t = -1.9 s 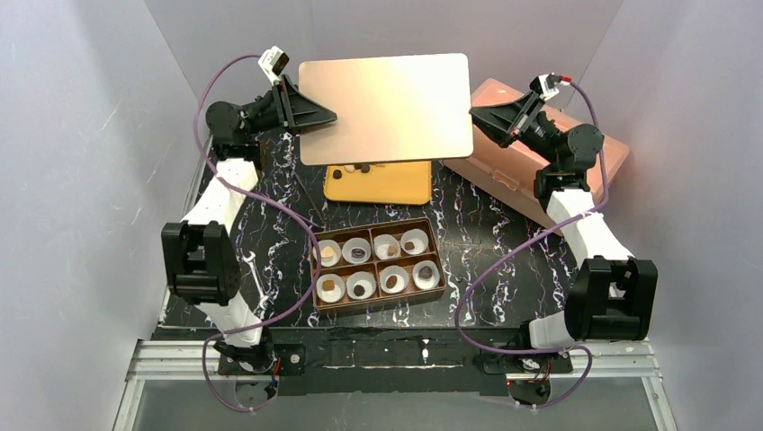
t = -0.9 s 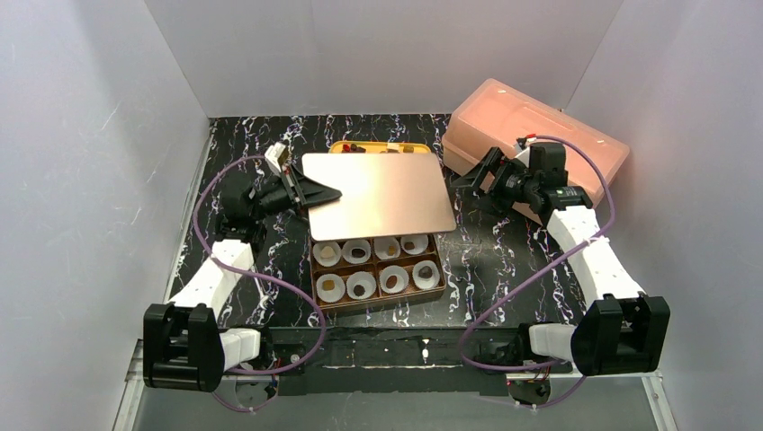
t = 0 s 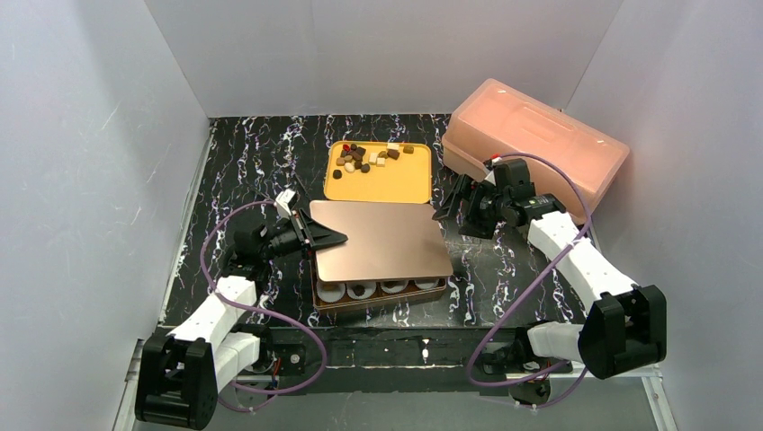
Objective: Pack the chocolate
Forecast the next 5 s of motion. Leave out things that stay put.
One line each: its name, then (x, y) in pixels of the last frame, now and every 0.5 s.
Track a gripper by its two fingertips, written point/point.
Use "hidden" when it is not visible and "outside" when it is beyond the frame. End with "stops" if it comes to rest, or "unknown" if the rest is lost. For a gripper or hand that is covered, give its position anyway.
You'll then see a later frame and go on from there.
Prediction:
rose-gold tin lid: (380, 240) (380, 243) (381, 248) (380, 253) (377, 257) (372, 259) (376, 258) stops
robot's left gripper: (347, 240)/(347, 239) (348, 243)/(348, 242) (348, 248)/(348, 247) (345, 256)/(346, 255) (338, 261)/(341, 258) (323, 271)/(333, 264) (308, 274)/(324, 264) (293, 278)/(314, 265) (281, 278)/(294, 265) (294, 282)/(295, 281) (315, 276)/(315, 276)
robot's right gripper: (435, 215)/(460, 230) (427, 227)/(453, 240) (425, 231)/(451, 244) (424, 241)/(451, 253) (422, 247)/(447, 257) (420, 250)/(444, 259) (420, 251)/(444, 260) (419, 258)/(444, 265) stops

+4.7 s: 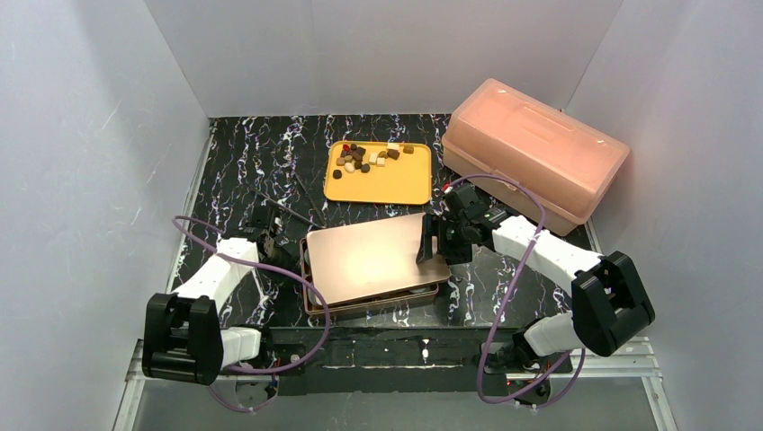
robot's left gripper: (302, 280)/(302, 280) (318, 269)/(318, 269) (295, 264)/(297, 262) (319, 199)/(326, 196) (365, 212)/(371, 211) (372, 216)/(378, 215) (374, 218)/(380, 217) stops
robot's right gripper: (418, 259)/(444, 262) (421, 260)/(449, 263) (422, 260)/(451, 263) (425, 262)/(454, 263) (429, 261)/(459, 262) (418, 287)/(441, 282) (410, 313)/(421, 305) (405, 313)/(414, 305) (400, 312)/(410, 302) (398, 316)/(421, 295) (424, 266)/(455, 263)

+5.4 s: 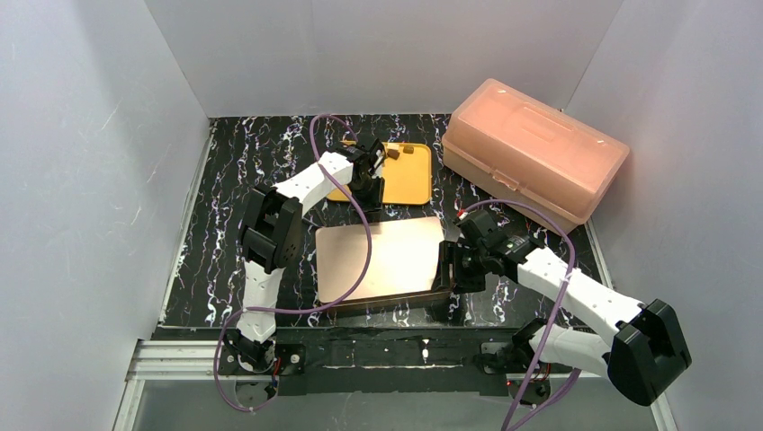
robot's left gripper: (376, 222)/(381, 222) (375, 223)/(380, 223) (370, 208)/(377, 209) (332, 219)/(339, 219) (323, 270)/(326, 270) (321, 283)/(321, 283) (320, 248)/(322, 247) (319, 238)/(320, 238) (332, 237)/(333, 237) (288, 242)/(290, 241) (316, 251)/(318, 250)
robot's right gripper: (434, 287)/(456, 290) (435, 289)/(459, 294) (440, 275)/(464, 280) (440, 274)/(464, 278) (439, 273)/(463, 277) (438, 272)/(462, 276) (439, 268)/(463, 271) (438, 263)/(462, 266) (438, 260)/(463, 264) (432, 259)/(459, 263) (430, 261)/(456, 266)

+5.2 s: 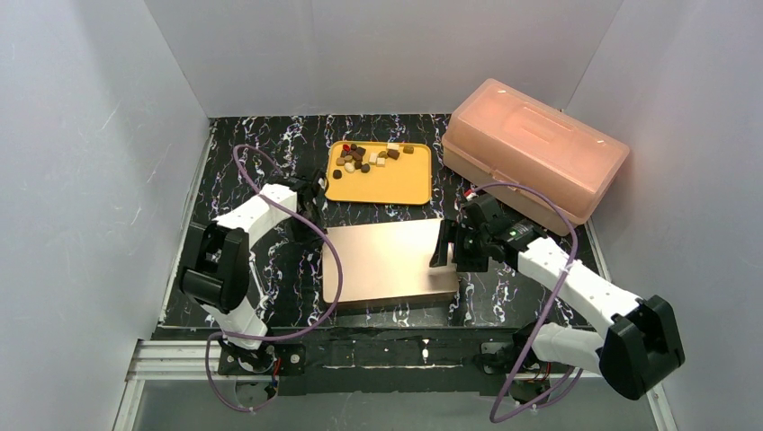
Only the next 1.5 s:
robot's left gripper: (318, 250)/(320, 249) (324, 230)/(334, 228) (293, 172)/(332, 171) (280, 183)/(320, 184)
robot's right gripper: (431, 262)/(458, 268) (439, 252)/(472, 258) (437, 173)/(470, 179) (434, 169)/(468, 175)

